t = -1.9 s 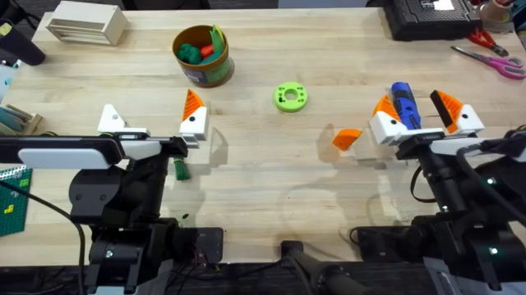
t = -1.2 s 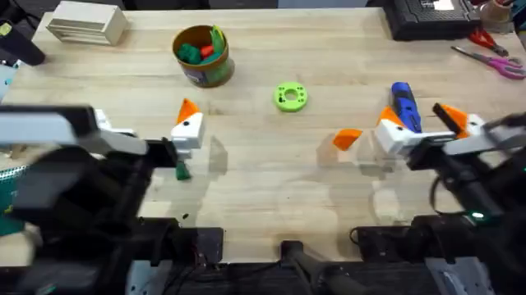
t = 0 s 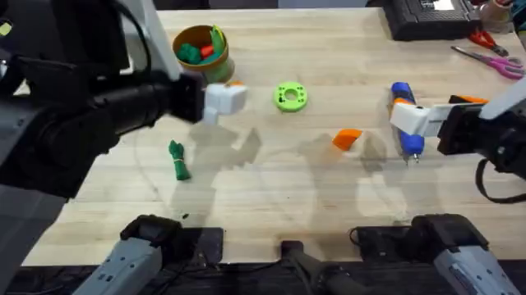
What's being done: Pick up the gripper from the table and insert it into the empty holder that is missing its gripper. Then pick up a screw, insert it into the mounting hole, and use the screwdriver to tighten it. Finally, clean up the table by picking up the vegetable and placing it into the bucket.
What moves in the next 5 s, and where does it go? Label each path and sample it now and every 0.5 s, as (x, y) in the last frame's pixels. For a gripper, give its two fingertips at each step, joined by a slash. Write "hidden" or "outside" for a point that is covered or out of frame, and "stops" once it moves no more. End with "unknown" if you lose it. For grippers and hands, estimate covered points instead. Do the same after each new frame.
left gripper: (160, 74)/(238, 82) (187, 45)/(261, 58) (189, 25)/(284, 82) (206, 76)/(283, 126) (216, 107)/(283, 152) (216, 107)/(283, 152) (217, 109)/(283, 151) (220, 114)/(284, 150) (230, 120)/(290, 164) (240, 125)/(295, 179) (240, 125)/(295, 179)
right gripper: (397, 99)/(451, 96) (397, 99)/(451, 96) (397, 99)/(451, 96) (397, 99)/(451, 96) (397, 99)/(451, 96) (397, 99)/(451, 96) (396, 99)/(450, 96) (378, 109)/(428, 96) (352, 134)/(375, 107) (343, 147)/(343, 120) (344, 147)/(342, 125)

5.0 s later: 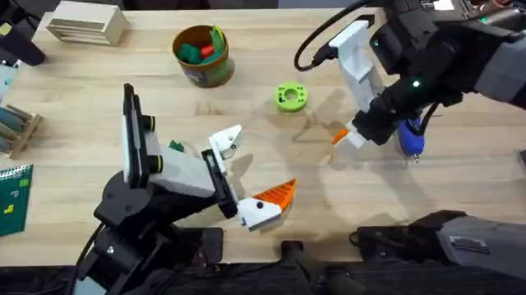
orange gripper finger piece: (347, 138) (346, 138) (355, 120) (316, 119) (271, 136) (256, 140) (246, 138) (243, 137) (242, 137) (245, 139) (247, 140)
left gripper: (240, 125)/(295, 179) (240, 125)/(295, 179) (240, 125)/(295, 179) (240, 125)/(295, 179) (240, 125)/(295, 179) (239, 125)/(295, 178) (238, 125)/(294, 175) (247, 127)/(293, 173) (259, 130)/(292, 172) (269, 134)/(294, 176) (270, 137)/(295, 179)
right gripper: (344, 147)/(342, 125) (343, 146)/(339, 136) (353, 125)/(350, 116) (322, 119)/(325, 125) (278, 131)/(286, 141) (264, 134)/(272, 145) (248, 133)/(257, 144) (242, 130)/(252, 143) (239, 127)/(250, 143) (239, 121)/(259, 138) (267, 71)/(271, 91)

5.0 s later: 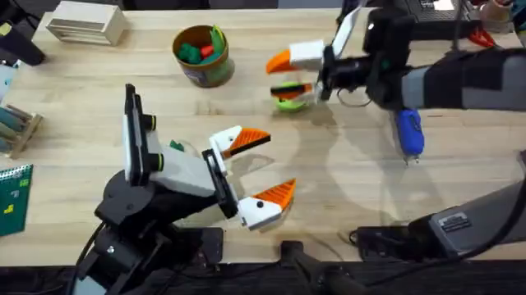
right gripper: (267, 71)/(271, 91) (276, 43)/(288, 60) (279, 71)/(283, 75) (281, 99)/(278, 90) (282, 104)/(278, 95) (282, 102)/(279, 98) (282, 102)/(279, 98) (290, 93)/(287, 90) (299, 83)/(297, 79) (265, 104)/(262, 100) (237, 122)/(234, 119)

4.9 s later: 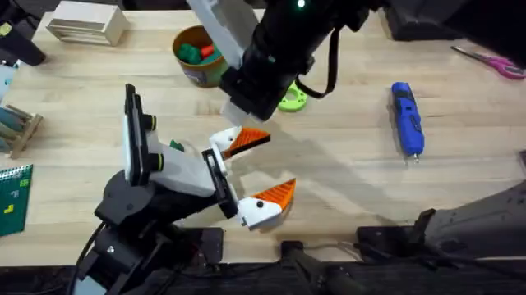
orange gripper finger piece: (247, 140) (247, 140) (247, 140) (247, 140) (247, 140) (247, 141) (252, 147) (256, 154) stops
small black screw: hidden hidden hidden hidden hidden (231, 139) (234, 147) (238, 154) stops
left gripper: (270, 137)/(295, 179) (270, 137)/(295, 179) (270, 137)/(295, 179) (270, 137)/(295, 178) (270, 137)/(295, 178) (271, 138)/(294, 176) (275, 144)/(289, 168) (279, 150)/(285, 160) (281, 153)/(282, 156) stops
right gripper: (238, 120)/(235, 117) (233, 130)/(231, 127) (230, 139)/(228, 135) (230, 142)/(227, 134) (233, 145)/(225, 120) (256, 125)/(253, 94) (289, 133)/(304, 107) (322, 141)/(355, 119) (351, 138)/(393, 122) (373, 120)/(413, 110) (384, 111)/(424, 105)

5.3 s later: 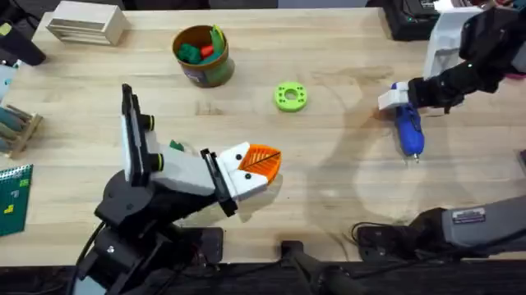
blue electric screwdriver: (408, 120) (407, 118) (428, 89) (359, 83) (289, 77) (229, 73) (213, 73) (206, 75) (203, 81) stops
right gripper: (381, 114)/(424, 108) (393, 104)/(411, 102) (416, 72)/(436, 70) (340, 53)/(361, 47) (263, 35)/(286, 25) (197, 26)/(219, 9) (182, 52)/(200, 19) (178, 64)/(193, 27) (175, 70)/(189, 33) stops

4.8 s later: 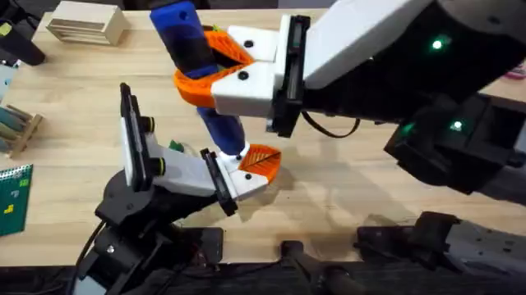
orange gripper finger piece: (257, 155) (257, 155) (257, 155) (257, 155) (257, 155) (257, 155) (244, 137) (196, 112) hidden hidden hidden
small black screw: (238, 157) (238, 157) (238, 157) (238, 157) (238, 157) (238, 157) (228, 136) (176, 113) hidden hidden hidden
blue electric screwdriver: (202, 82) (202, 82) (256, 44) hidden hidden hidden (352, 84) hidden hidden hidden hidden
green toy vegetable bundle: (179, 160) (179, 160) (179, 160) (179, 160) (179, 160) (179, 160) (179, 160) hidden (179, 160) (177, 151) (175, 143)
left gripper: (279, 151)/(281, 152) (279, 151)/(281, 152) (279, 150)/(281, 152) (279, 150)/(281, 152) (279, 150)/(281, 152) (279, 150)/(281, 152) (268, 133)/(294, 175) (219, 102)/(265, 125) (177, 111)/(245, 131) (174, 118)/(224, 132) (172, 125)/(204, 133)
right gripper: (174, 73)/(187, 35) (174, 73)/(187, 35) (233, 42)/(250, 11) (272, 45)/(289, 13) (298, 70)/(313, 31) (324, 95)/(336, 50) (322, 75)/(360, 25) (304, 65)/(349, 37) (305, 65)/(349, 37) (309, 64)/(353, 36) (313, 64)/(358, 36)

